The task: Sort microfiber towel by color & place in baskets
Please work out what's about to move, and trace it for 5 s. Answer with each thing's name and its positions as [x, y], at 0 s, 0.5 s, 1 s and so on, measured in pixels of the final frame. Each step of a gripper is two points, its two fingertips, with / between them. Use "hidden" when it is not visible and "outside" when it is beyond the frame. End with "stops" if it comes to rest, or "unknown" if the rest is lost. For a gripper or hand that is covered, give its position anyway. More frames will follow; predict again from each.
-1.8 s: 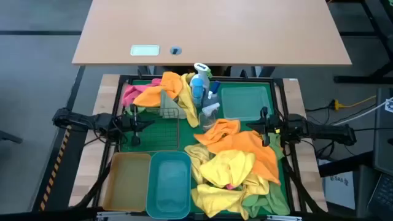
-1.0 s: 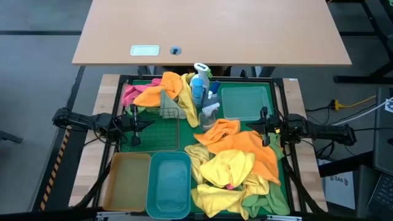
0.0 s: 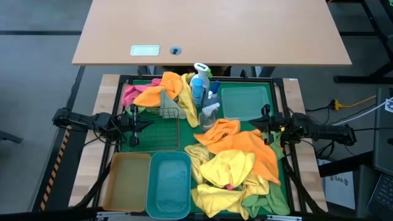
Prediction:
yellow microfiber towel: [228, 168] [228, 168] [228, 168] [228, 168] [228, 168] [228, 168] [226, 167] [226, 164] [226, 154] [223, 142] [206, 142]
robot's right gripper: [249, 122]/[249, 122] [259, 127]/[257, 124] [253, 137]/[248, 129] [246, 146]/[244, 140] [247, 159]/[244, 152] [248, 163]/[246, 155] [247, 161]/[247, 159] [242, 149]/[242, 149] [240, 139]/[240, 138] [235, 132]/[235, 132] [211, 133]/[211, 133]

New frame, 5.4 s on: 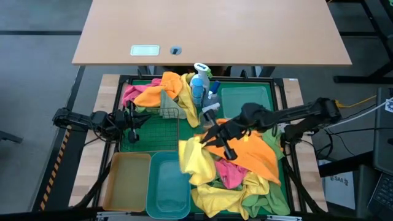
yellow microfiber towel: [196, 160] [184, 167] [171, 174] [171, 174] [171, 173] [173, 173] [177, 173] stops
robot's right gripper: [199, 146]/[199, 146] [182, 164]/[182, 164] [170, 160]/[170, 160] [171, 160]/[169, 155] [174, 163]/[171, 153] [187, 163]/[183, 152] [190, 177]/[182, 167] [205, 166]/[200, 155] [226, 157]/[223, 147] [230, 144]/[228, 135] [230, 142]/[229, 139]

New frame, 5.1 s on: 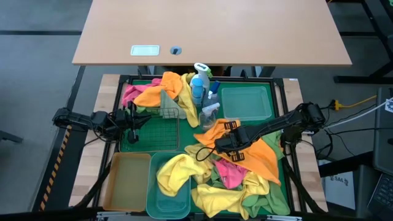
orange microfiber towel: [251, 152] [250, 151] [245, 135] [247, 118] [249, 102] [247, 91] [239, 100] [240, 103] stops
robot's right gripper: [230, 142]/[230, 141] [235, 137]/[235, 136] [244, 111]/[244, 111] [262, 74]/[262, 74] [272, 56]/[272, 56] [257, 66]/[257, 66] [245, 80]/[245, 80] [236, 95]/[236, 95] [235, 102]/[235, 102] [234, 104]/[236, 101] [236, 105]/[239, 98]

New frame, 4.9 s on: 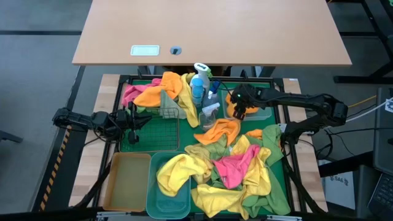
orange microfiber towel: [219, 131] [219, 131] [219, 131] [219, 131] [219, 131] [219, 131] [219, 131] [230, 113] [242, 96] [251, 82] [246, 90]
robot's right gripper: [235, 105]/[238, 99] [242, 102]/[244, 95] [239, 116]/[241, 110] [232, 135]/[232, 128] [235, 135]/[235, 128] [233, 134]/[233, 130] [232, 133]/[232, 133] [236, 113]/[236, 113] [252, 79]/[252, 79] [269, 62]/[269, 62] [255, 75]/[255, 75]

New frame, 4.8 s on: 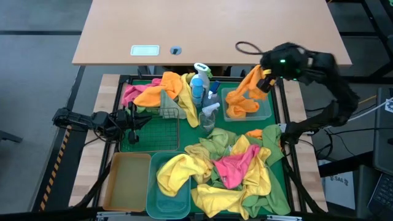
orange microfiber towel: [249, 84] [240, 100] stops
robot's left gripper: [152, 117]/[152, 118] [152, 117]/[152, 118] [152, 117]/[152, 118] [152, 117]/[152, 118] [151, 114]/[151, 116] [147, 107]/[147, 112] [154, 96]/[157, 100] [166, 94]/[170, 97] [164, 97]/[168, 99] [167, 102]/[171, 104] [171, 98]/[171, 98]
robot's right gripper: [261, 66]/[261, 66] [241, 90]/[241, 90] [234, 108]/[234, 108] [235, 110]/[235, 109] [234, 112]/[236, 107] [236, 115]/[239, 108] [237, 110]/[241, 102] [242, 105]/[246, 97] [243, 112]/[245, 104] stops

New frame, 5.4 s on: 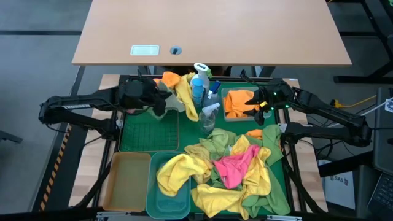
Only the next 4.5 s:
gray microfiber towel: [168, 101] [163, 100] [155, 112] [154, 112] [152, 113] [152, 117] [156, 127] [159, 137] stops
robot's left gripper: [172, 93]/[172, 93] [165, 93]/[165, 93] [146, 108]/[146, 108] [136, 117]/[136, 117] [138, 91]/[138, 91] [147, 100]/[147, 100] [155, 121]/[155, 121] [155, 125]/[156, 128] [152, 130]/[155, 135] [153, 126]/[157, 130]
robot's right gripper: [243, 112]/[245, 104] [243, 112]/[245, 104] [243, 112]/[245, 104] [243, 112]/[245, 104] [243, 112]/[245, 104] [243, 112]/[245, 104] [243, 112]/[245, 104] [244, 121]/[243, 113] [242, 119]/[241, 111] [236, 127]/[234, 118]

